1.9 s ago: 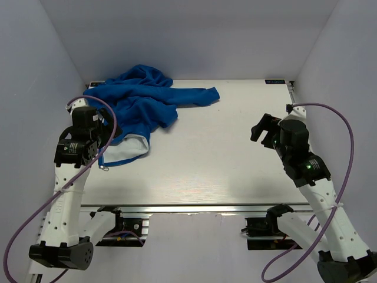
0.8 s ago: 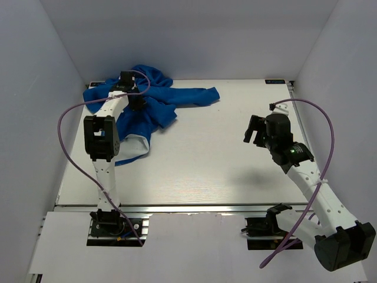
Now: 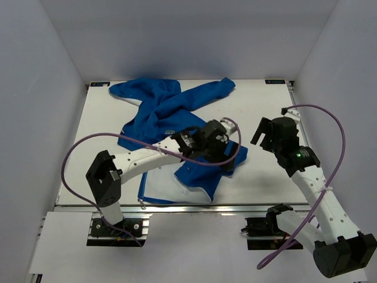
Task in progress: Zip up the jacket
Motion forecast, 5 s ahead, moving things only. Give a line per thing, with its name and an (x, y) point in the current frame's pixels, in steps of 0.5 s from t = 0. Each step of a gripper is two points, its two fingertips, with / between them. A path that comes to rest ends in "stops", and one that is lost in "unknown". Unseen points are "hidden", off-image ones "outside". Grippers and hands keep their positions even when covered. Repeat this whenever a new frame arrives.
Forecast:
blue jacket with white lining: (176, 142) (176, 142) (176, 142) (176, 142) (182, 144) (201, 151) (202, 151) (199, 154) (199, 154) (199, 154) (201, 153)
robot's left gripper: (215, 156)/(232, 165) (145, 129)/(163, 123) (110, 148)/(123, 133) (108, 155)/(120, 140) (112, 152)/(125, 137) (121, 149)/(133, 135) (174, 126)/(191, 128) (152, 107)/(172, 107) (190, 138)/(205, 149) (198, 150)/(206, 158) (203, 137)/(203, 137)
robot's right gripper: (255, 136)/(274, 143) (248, 138)/(267, 141) (179, 131)/(196, 125) (146, 141)/(149, 140) (180, 118)/(180, 118) (265, 151)/(265, 151) (238, 136)/(238, 136) (180, 161)/(188, 153) (225, 167)/(243, 166) (239, 172)/(257, 176) (247, 160)/(247, 160)

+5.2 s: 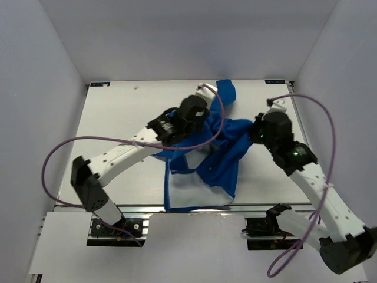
blue jacket with white lining: (203, 152) (214, 119) (206, 125) (216, 140) stops
robot's left gripper: (199, 115)/(199, 115) (155, 51)/(155, 51) (177, 31)/(177, 31) (168, 89)/(185, 88) (160, 104)/(178, 101) (157, 145)/(173, 140) (150, 120)/(164, 112) (157, 111)/(157, 111) (181, 69)/(181, 69) (202, 94)/(218, 94) (163, 110)/(182, 107)
robot's right gripper: (249, 129)/(249, 129) (301, 70)/(301, 70) (277, 59)/(277, 59) (227, 102)/(241, 105) (229, 128)/(245, 130) (233, 163)/(249, 168) (213, 166)/(229, 163) (213, 157)/(229, 155) (241, 156)/(259, 162) (232, 151)/(249, 149) (215, 144)/(227, 136)

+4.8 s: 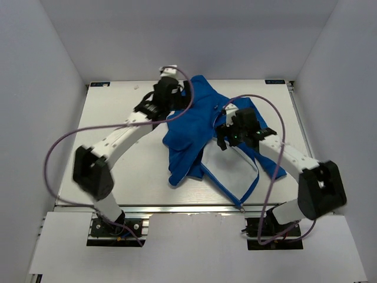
blue jacket with white lining: (219, 140) (219, 140) (224, 139) (224, 137) (223, 137) (223, 137) (223, 135) (224, 125) (226, 121) stops
robot's left gripper: (171, 101)/(190, 99) (172, 141)/(189, 140) (182, 151)/(197, 149) (183, 151)/(198, 149) (178, 147)/(194, 146) (166, 165)/(182, 164) (170, 170)/(185, 169) (184, 156)/(198, 155) (186, 157)/(200, 156) (178, 154)/(193, 154) (176, 156)/(192, 155)
robot's right gripper: (218, 143)/(232, 136) (223, 128)/(223, 128) (261, 110)/(261, 110) (250, 102)/(250, 102) (200, 117)/(212, 122) (235, 154)/(252, 159) (230, 172)/(247, 176) (234, 140)/(249, 145) (252, 144)/(268, 152) (262, 157)/(277, 168) (267, 161)/(269, 163)

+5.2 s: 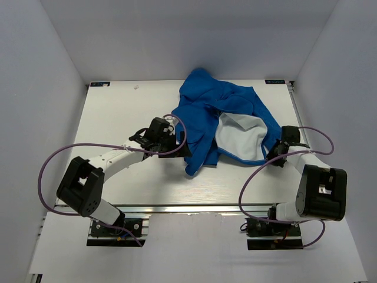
blue jacket with white lining: (226, 121) (225, 121) (223, 124) (222, 127) (223, 130) (223, 130) (223, 130) (222, 128) (222, 126) (220, 127) (219, 129)
robot's left gripper: (175, 156)/(191, 155) (172, 155)/(188, 154) (162, 162)/(179, 158) (159, 166)/(176, 162) (168, 165)/(184, 165) (222, 183)/(234, 199) (230, 196)/(233, 202) (218, 194)/(218, 194) (197, 181)/(197, 181) (181, 190)/(181, 190) (180, 188)/(180, 188)
robot's right gripper: (268, 161)/(268, 161) (253, 147)/(253, 147) (213, 185)/(213, 185) (202, 195)/(208, 188) (226, 146)/(243, 145) (229, 121)/(242, 118) (222, 123)/(224, 123) (230, 115)/(230, 115) (240, 102)/(240, 102) (220, 81)/(220, 81) (211, 104)/(220, 102)

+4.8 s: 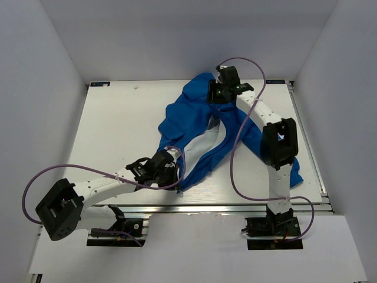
blue jacket with white lining: (219, 129) (219, 129) (218, 128) (218, 126) (219, 128) (219, 128) (222, 128) (227, 130) (230, 131) stops
robot's left gripper: (179, 188)/(179, 188) (180, 187)/(180, 187) (176, 184)/(176, 184) (169, 169)/(169, 169) (158, 163)/(176, 161) (151, 147)/(170, 142) (167, 151)/(183, 148) (190, 172)/(205, 175) (189, 163)/(204, 167) (177, 179)/(193, 183) (174, 183)/(188, 187)
robot's right gripper: (207, 101)/(215, 102) (212, 114)/(220, 110) (240, 98)/(240, 98) (229, 94)/(230, 95) (205, 96)/(222, 93) (195, 160)/(212, 154) (200, 160)/(216, 158) (227, 148)/(243, 148) (228, 155)/(245, 157) (235, 173)/(251, 175) (232, 183)/(243, 182)

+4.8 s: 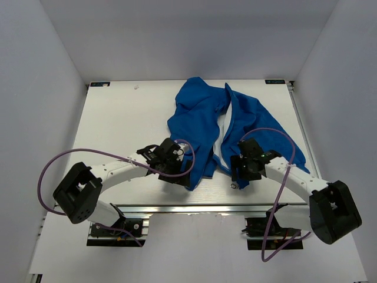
robot's left gripper: (174, 182)/(190, 186) (175, 186)/(188, 190) (180, 189)/(189, 192) (183, 182)/(193, 186) (188, 185)/(190, 185) (189, 185)/(189, 185) (191, 182)/(191, 182) (210, 138)/(211, 138) (207, 139)/(207, 139) (205, 138)/(206, 138) (206, 135)/(207, 135)
robot's right gripper: (232, 180)/(247, 179) (235, 183)/(237, 183) (230, 184)/(230, 184) (229, 184)/(229, 184) (227, 184)/(228, 184) (225, 185)/(231, 184) (228, 183)/(228, 183) (223, 136)/(223, 136) (218, 139)/(218, 139) (215, 139)/(215, 139) (214, 140)/(214, 140)

